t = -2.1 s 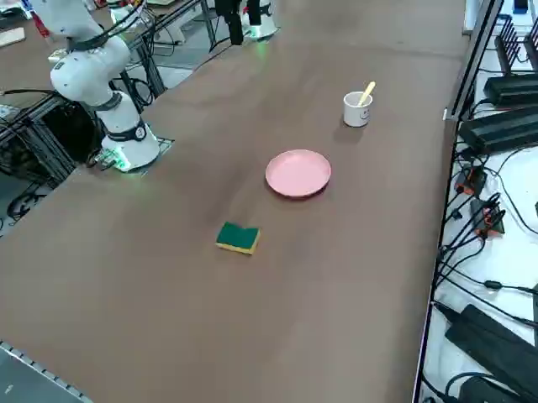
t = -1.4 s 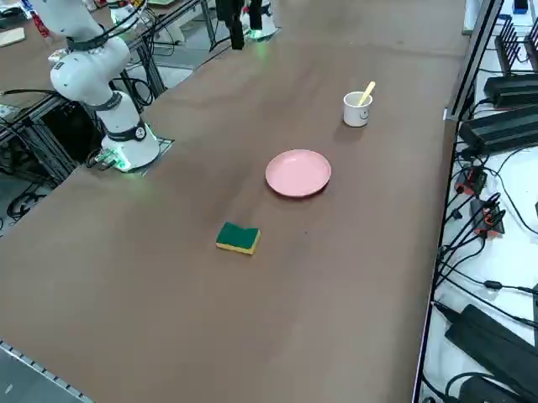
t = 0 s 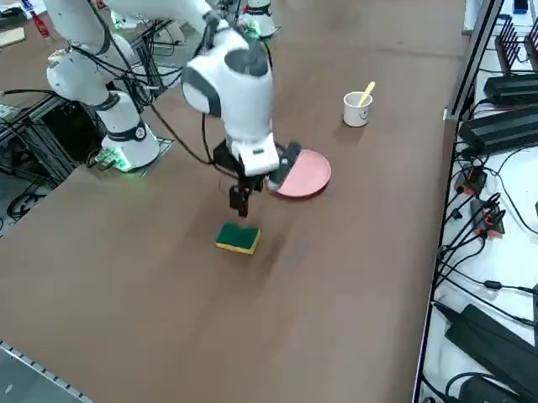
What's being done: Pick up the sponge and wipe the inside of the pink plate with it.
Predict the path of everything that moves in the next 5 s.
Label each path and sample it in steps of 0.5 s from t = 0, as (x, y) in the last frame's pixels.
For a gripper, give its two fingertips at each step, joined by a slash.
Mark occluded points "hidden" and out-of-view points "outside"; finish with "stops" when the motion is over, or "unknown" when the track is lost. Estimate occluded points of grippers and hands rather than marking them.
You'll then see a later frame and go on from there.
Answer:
green and yellow sponge: (238, 238) (238, 238) (238, 238) (239, 237) (240, 237) (241, 237) (260, 212) (284, 179) (301, 157) (295, 165) (289, 173)
gripper: (242, 216)/(258, 191) (235, 241)/(250, 216) (229, 252)/(243, 228) (228, 253)/(242, 229) (229, 252)/(242, 230) (234, 249)/(242, 236) (255, 211)/(263, 199) (286, 165)/(294, 156) (297, 163)/(306, 155) (292, 168)/(298, 163) (284, 177)/(289, 172)

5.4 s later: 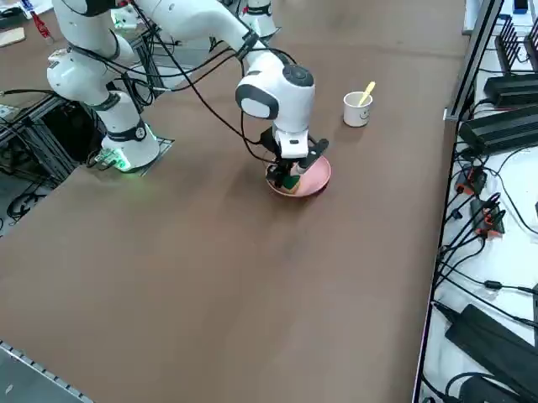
green and yellow sponge: (284, 180) (290, 181) (297, 182) (304, 178) (312, 171) (305, 169) (298, 167) (293, 170) (289, 178) (293, 180) (305, 175)
gripper: (280, 185)/(285, 180) (284, 185)/(289, 180) (293, 188)/(298, 183) (299, 185)/(304, 180) (307, 175)/(312, 171) (302, 171)/(307, 167) (293, 170)/(299, 166) (288, 172)/(293, 168) (279, 186)/(285, 181) (288, 188)/(294, 184) (301, 179)/(307, 174)

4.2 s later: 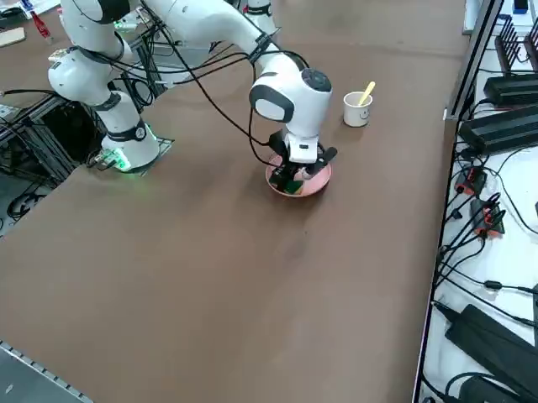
green and yellow sponge: (288, 182) (299, 177) (307, 173) (303, 167) (298, 164) (289, 166) (280, 168) (266, 178) (251, 197) (237, 228) (230, 244)
gripper: (282, 189)/(287, 184) (295, 183)/(301, 179) (304, 176)/(309, 171) (304, 170)/(310, 166) (291, 166)/(297, 162) (275, 170)/(280, 166) (272, 175)/(277, 170) (271, 167)/(277, 162) (243, 204)/(249, 197) (230, 239)/(237, 231) (223, 254)/(236, 237)

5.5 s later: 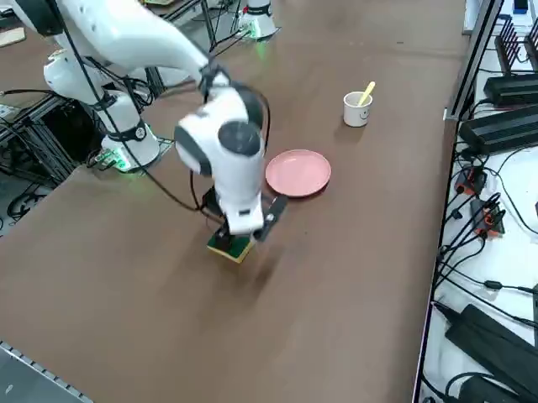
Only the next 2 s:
gripper: (228, 247)/(246, 221) (257, 183)/(276, 154) (265, 106)/(284, 79) (256, 62)/(276, 40) (246, 46)/(266, 27)

